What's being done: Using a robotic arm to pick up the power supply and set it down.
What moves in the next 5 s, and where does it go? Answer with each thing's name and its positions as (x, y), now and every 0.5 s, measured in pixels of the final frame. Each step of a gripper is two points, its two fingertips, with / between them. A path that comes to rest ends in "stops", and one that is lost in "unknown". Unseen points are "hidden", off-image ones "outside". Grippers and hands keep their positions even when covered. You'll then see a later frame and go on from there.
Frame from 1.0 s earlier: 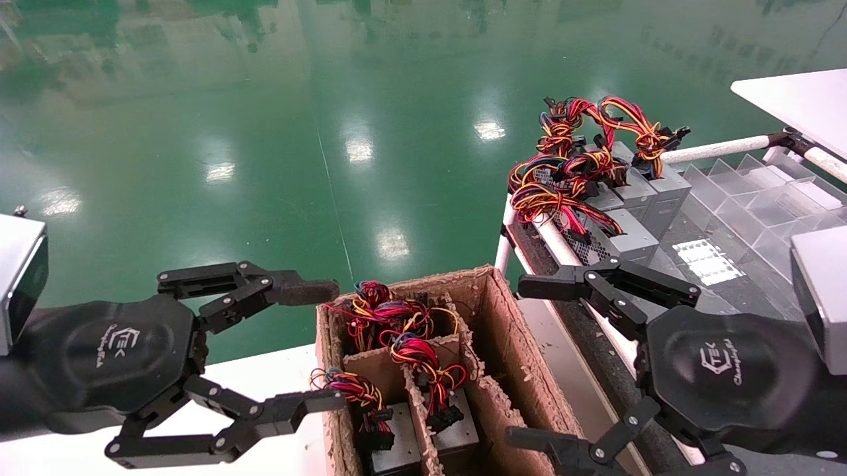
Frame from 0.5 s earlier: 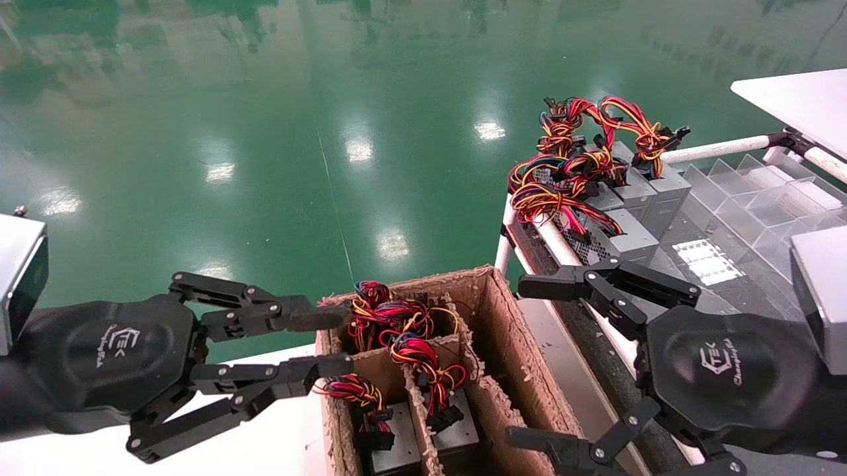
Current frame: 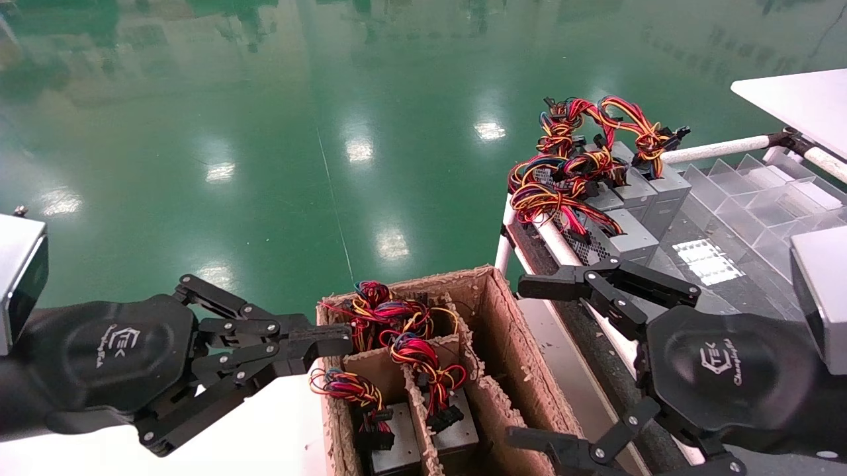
gray power supply with colored cables: (441, 403) (441, 403) (441, 403) (441, 403) (441, 403) (441, 403) (441, 403) (440, 399) (446, 382) (470, 317) (592, 197)
robot's left gripper: (351, 349)/(351, 333) (352, 345)/(352, 336) (350, 361)/(350, 322) (338, 395)/(339, 296) (324, 419)/(328, 281) stops
robot's right gripper: (511, 434)/(518, 314) (511, 433)/(518, 313) (500, 382)/(515, 291) (466, 387)/(485, 318) (419, 395)/(439, 337) (401, 396)/(419, 344) (402, 385)/(415, 350) (404, 366)/(409, 352) (413, 332)/(415, 326) (479, 213)/(482, 206) (613, 99)/(618, 92)

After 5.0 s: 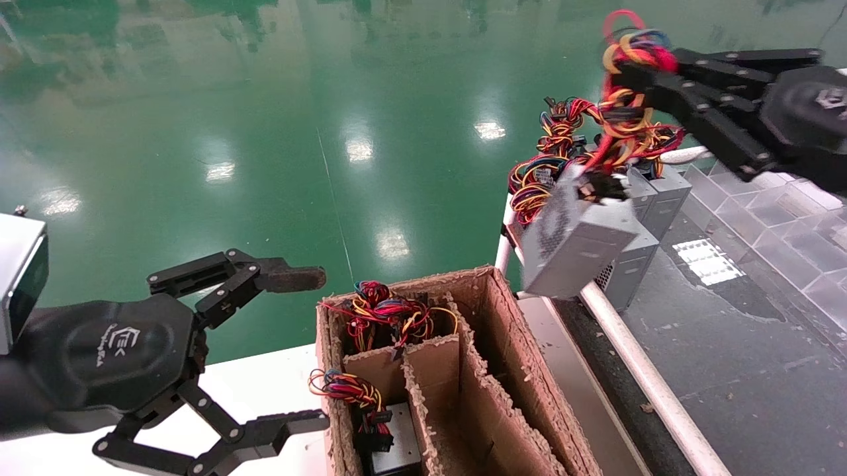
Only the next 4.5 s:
gray power supply with colored cables: (592, 197) (691, 226) (692, 248) (688, 262) (664, 243) (648, 221) (652, 230) (642, 230) stops
robot's right gripper: (613, 99)/(618, 92) (735, 113)/(741, 107) (763, 161)/(768, 156) (710, 173)/(715, 168) (659, 154)/(663, 149) (636, 147)/(640, 142) (637, 160)/(645, 151) (636, 152)/(658, 129) (626, 150)/(661, 108) (602, 183)/(637, 128)

